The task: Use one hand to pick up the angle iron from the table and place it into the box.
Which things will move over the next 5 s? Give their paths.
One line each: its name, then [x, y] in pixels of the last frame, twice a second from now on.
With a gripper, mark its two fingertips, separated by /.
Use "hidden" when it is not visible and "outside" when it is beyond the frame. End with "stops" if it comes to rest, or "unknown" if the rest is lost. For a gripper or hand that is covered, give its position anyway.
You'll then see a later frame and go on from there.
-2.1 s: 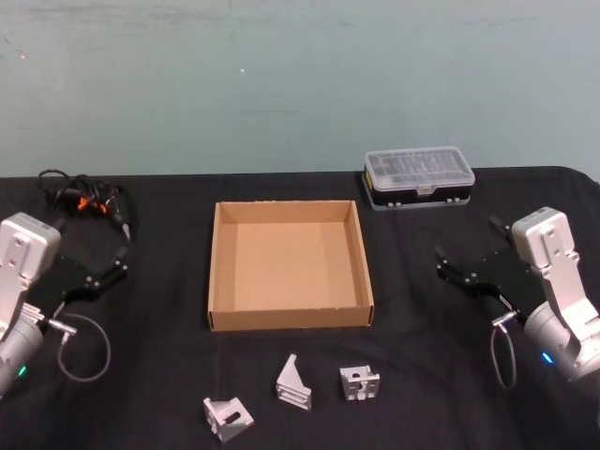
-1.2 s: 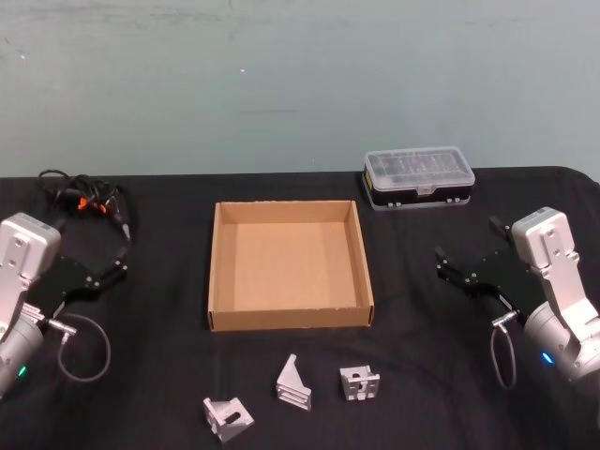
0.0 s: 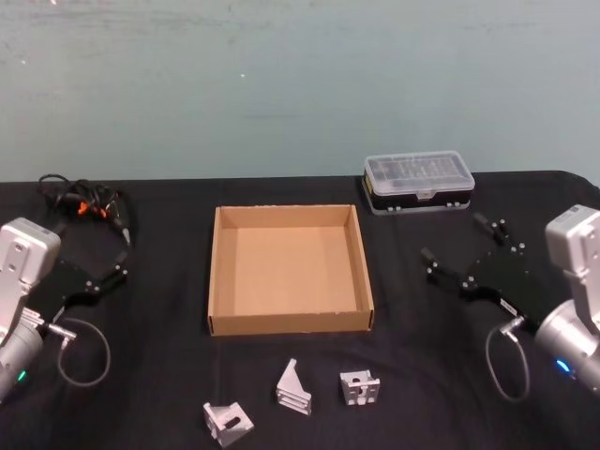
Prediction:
silver angle bracket: [359, 388] [359, 388] [359, 383] [359, 383] [359, 383] [359, 383] [360, 384] [356, 365] [352, 330] [345, 246] [322, 219]
robot's right gripper: [426, 250]/[476, 216] [401, 344]/[425, 287] [371, 398]/[382, 334] [360, 407]/[370, 345] [354, 406]/[365, 345] [355, 395]/[362, 355] [360, 381]/[362, 368] [362, 377]/[363, 371] [354, 335]/[356, 329] [356, 240]/[359, 235] [323, 217]/[325, 213]

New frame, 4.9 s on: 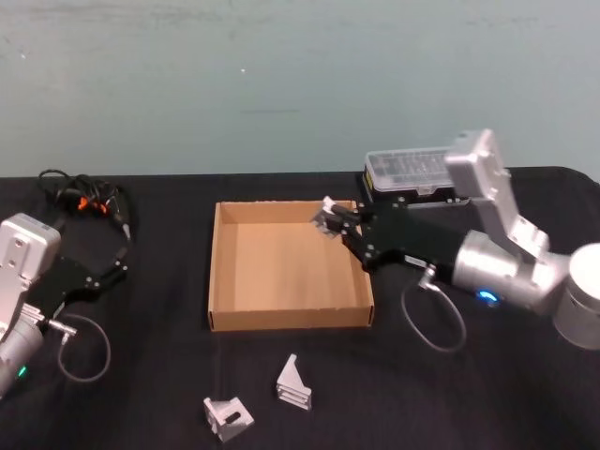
silver angle bracket: [327, 217] [305, 228] [301, 255] [297, 272] [289, 295] [285, 299] stops
robot's right gripper: [330, 218]/[332, 213] [302, 221]/[305, 218] [298, 251]/[300, 247] [295, 255]/[298, 252] [289, 260]/[299, 247] [283, 269]/[305, 239] [284, 271]/[310, 235] [285, 284]/[307, 238] [302, 370]/[310, 309] [297, 414]/[301, 350] [292, 412]/[299, 350]

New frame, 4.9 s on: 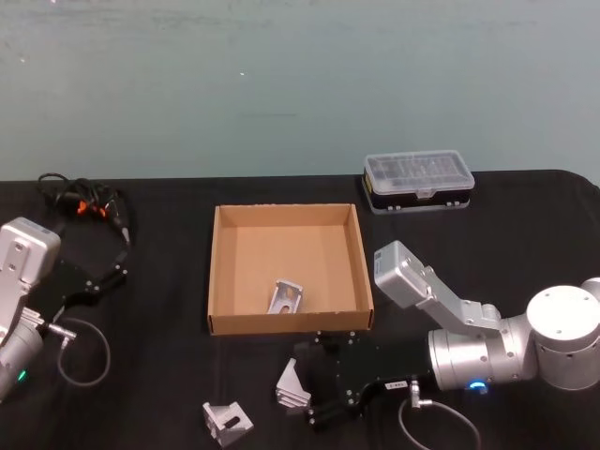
silver angle bracket: [293, 389] [293, 389] [293, 389] [294, 386] [293, 383] [291, 377] [290, 351] [290, 325] [291, 285] [294, 223] [294, 193]
robot's right gripper: [292, 409]/[298, 346] [295, 420]/[303, 360] [289, 426]/[298, 367] [288, 423]/[297, 365] [288, 415]/[295, 372] [292, 400]/[294, 385] [294, 397]/[295, 387] [292, 364]/[293, 354] [301, 282]/[304, 274] [307, 202]/[312, 197] [294, 204]/[298, 200]

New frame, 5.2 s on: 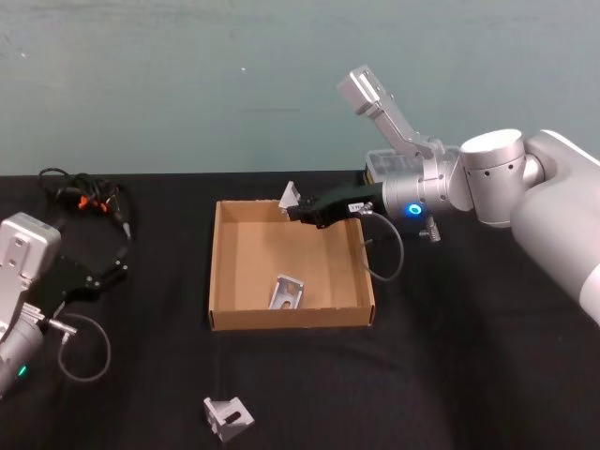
silver angle bracket: [292, 201] [281, 230] [274, 253] stops
robot's right gripper: [291, 212]/[296, 209] [289, 216]/[293, 212] [281, 221]/[297, 207] [278, 225]/[306, 200] [283, 241]/[307, 206] [291, 303]/[311, 254] [271, 389]/[277, 327] [246, 438]/[243, 370] [227, 447]/[224, 380] [215, 448]/[212, 382] outside/[211, 386]

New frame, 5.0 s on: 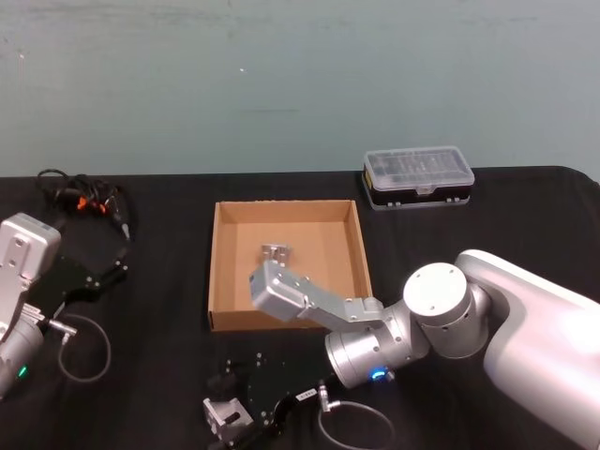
silver angle bracket: [227, 418] [226, 422] [224, 420] [226, 408] [233, 358] [248, 298] [270, 271] [292, 244] [303, 254] [301, 280] [301, 280]
robot's right gripper: outside/[211, 386] [212, 444]/[210, 390] [211, 432]/[210, 400] [212, 428]/[212, 395] [218, 377]/[221, 345] [241, 286]/[249, 259] [281, 224]/[295, 206] [288, 230]/[303, 215] [286, 232]/[304, 215] [281, 238]/[311, 209] [276, 237]/[306, 206]

